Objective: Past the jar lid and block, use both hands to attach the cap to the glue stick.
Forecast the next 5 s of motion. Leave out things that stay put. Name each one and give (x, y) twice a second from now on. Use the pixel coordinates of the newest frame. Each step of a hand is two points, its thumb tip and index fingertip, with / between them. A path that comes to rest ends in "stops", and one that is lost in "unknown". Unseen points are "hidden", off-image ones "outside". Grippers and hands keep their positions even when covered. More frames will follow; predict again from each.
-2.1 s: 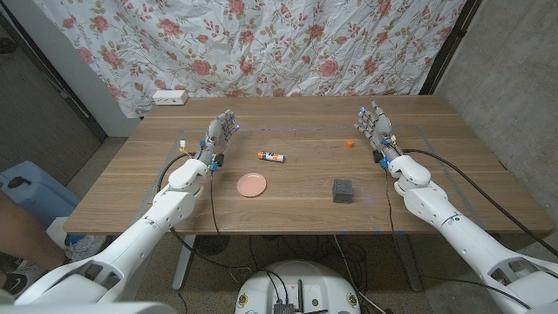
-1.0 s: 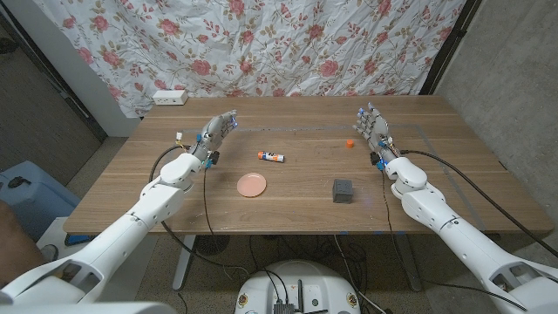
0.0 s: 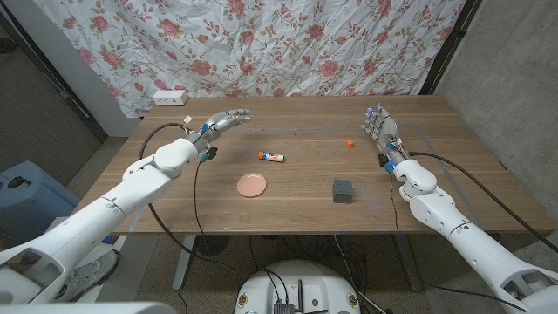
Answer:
left robot hand: (249, 120)/(250, 111) (253, 127)/(255, 115) (257, 134)/(260, 120) (260, 141)/(264, 125) (261, 147)/(267, 130) (262, 151)/(269, 134) (264, 156)/(271, 139) (266, 159)/(272, 144) (269, 162)/(273, 148) stops

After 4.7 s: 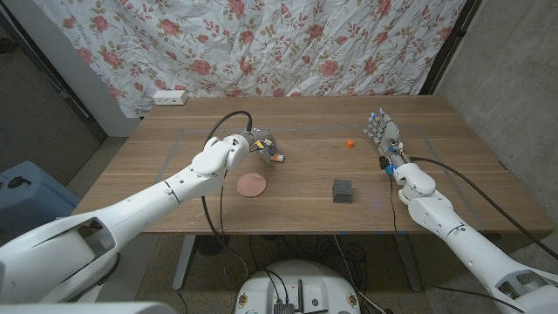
left robot hand: (269, 163)/(275, 150) (269, 164)/(275, 151) (269, 162)/(274, 152) (269, 162)/(274, 152) (270, 162)/(274, 153) (270, 161)/(274, 153) (269, 161)/(273, 153) (267, 157)/(272, 149) (267, 154)/(272, 146) stops
right robot hand: (372, 114)/(381, 109) (372, 115)/(381, 110) (372, 115)/(381, 111) (373, 115)/(382, 111) (373, 114)/(382, 110) (373, 114)/(381, 109) (372, 114)/(381, 109) (371, 113)/(381, 108) (370, 106)/(378, 102) (367, 106)/(369, 100) (360, 107)/(360, 102)

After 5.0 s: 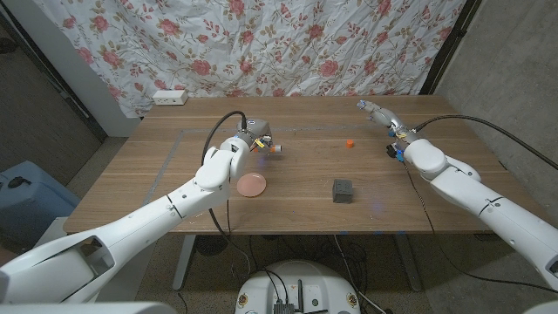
white and orange glue stick: (269, 148) (268, 147) (269, 147) (269, 147) (270, 146) (271, 145) (273, 141) (274, 139) stops
left robot hand: (267, 151)/(271, 143) (266, 151)/(270, 143) (267, 150)/(270, 142) (268, 150)/(271, 142) (269, 148)/(272, 141) (270, 145)/(273, 138) (271, 142)/(273, 135) (272, 140)/(274, 133) stops
right robot hand: (360, 107)/(360, 102) (351, 113)/(357, 104) (350, 120)/(354, 106) (350, 126)/(351, 109) (350, 131)/(350, 113) (350, 137)/(349, 118) (350, 142)/(347, 124) (351, 146)/(347, 128) (351, 149)/(346, 132) (351, 151)/(347, 135) (351, 151)/(347, 137)

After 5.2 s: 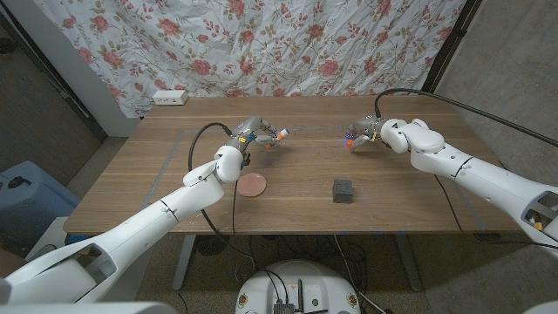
small orange cap: (350, 143) (350, 143) (349, 143) (349, 143) (348, 142) (348, 141) (349, 138) (348, 132) (347, 128) (345, 124) (342, 121)
right robot hand: (351, 150)/(347, 138) (350, 149)/(348, 138) (350, 148)/(347, 138) (350, 146)/(347, 138) (350, 145)/(346, 138) (350, 143)/(346, 137) (350, 139)/(346, 135) (350, 134)/(346, 129) (350, 129)/(346, 124) (348, 126)/(344, 119) (345, 122)/(342, 116)

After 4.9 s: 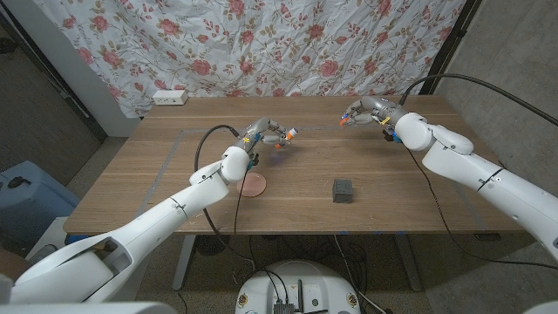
white and orange glue stick: (287, 139) (290, 136) (291, 136) (293, 136) (295, 135) stops
small orange cap: (343, 121) (338, 118) (333, 117) (327, 115) (322, 115) (318, 115) (314, 116) (312, 117) stops
left robot hand: (285, 141)/(286, 133) (287, 139)/(289, 131) (289, 139)/(291, 131) (290, 139)/(293, 131) stops
right robot hand: (346, 123)/(344, 116) (342, 120)/(338, 114) (337, 118)/(333, 112) (331, 117)/(328, 111) (326, 117)/(323, 111) (322, 117)/(318, 111) (318, 118)/(315, 111) (316, 118)/(313, 111) stops

